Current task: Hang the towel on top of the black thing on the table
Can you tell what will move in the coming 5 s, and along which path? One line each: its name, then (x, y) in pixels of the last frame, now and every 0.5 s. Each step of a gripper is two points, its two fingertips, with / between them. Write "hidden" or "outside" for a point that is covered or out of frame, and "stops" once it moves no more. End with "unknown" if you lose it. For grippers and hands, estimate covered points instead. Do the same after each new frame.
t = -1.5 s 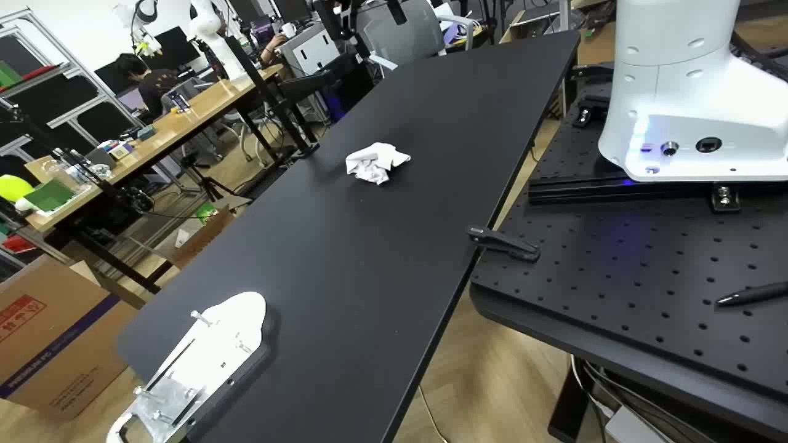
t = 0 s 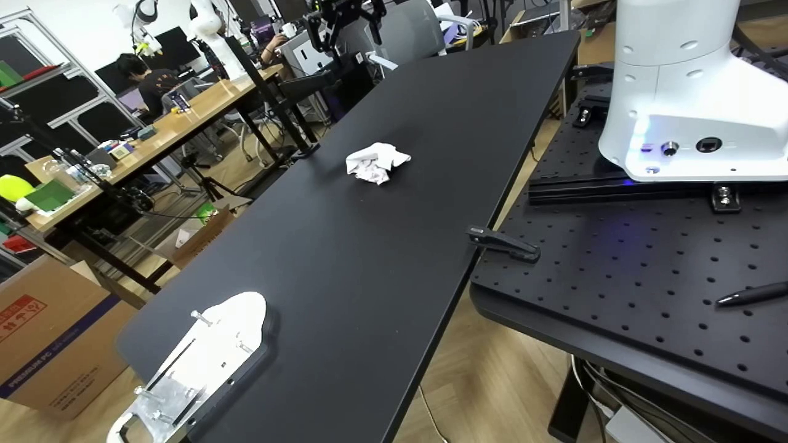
white towel: (377, 162) (377, 162) (377, 162) (377, 162) (375, 164) (367, 169) (359, 170) (339, 137) (312, 81) (292, 31) (307, 22)
black robot gripper: (337, 62)/(377, 41) (332, 102)/(369, 81) (331, 118)/(368, 96) (340, 149)/(372, 127) (344, 177)/(370, 157) (345, 178)/(357, 168) (341, 170)/(347, 166) (323, 129)/(327, 127) (296, 66)/(299, 63) (277, 12)/(281, 10) (294, 6)/(298, 6)

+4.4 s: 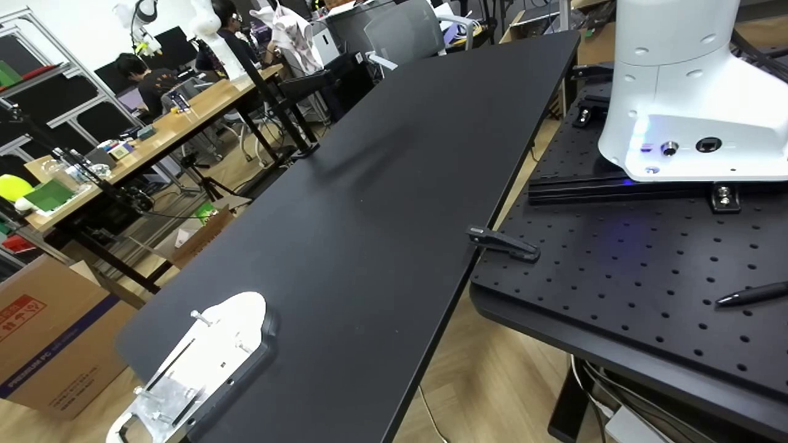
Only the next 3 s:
white towel: (289, 36) (304, 17) (318, 46) (325, 64) (316, 68) (315, 73) (314, 76)
black robot gripper: (273, 15)/(277, 12) (291, 2)/(295, 1) (304, 26)/(308, 23) (309, 52)/(312, 49) (300, 68)/(304, 65) (292, 75)/(302, 70) (281, 80)/(305, 62)

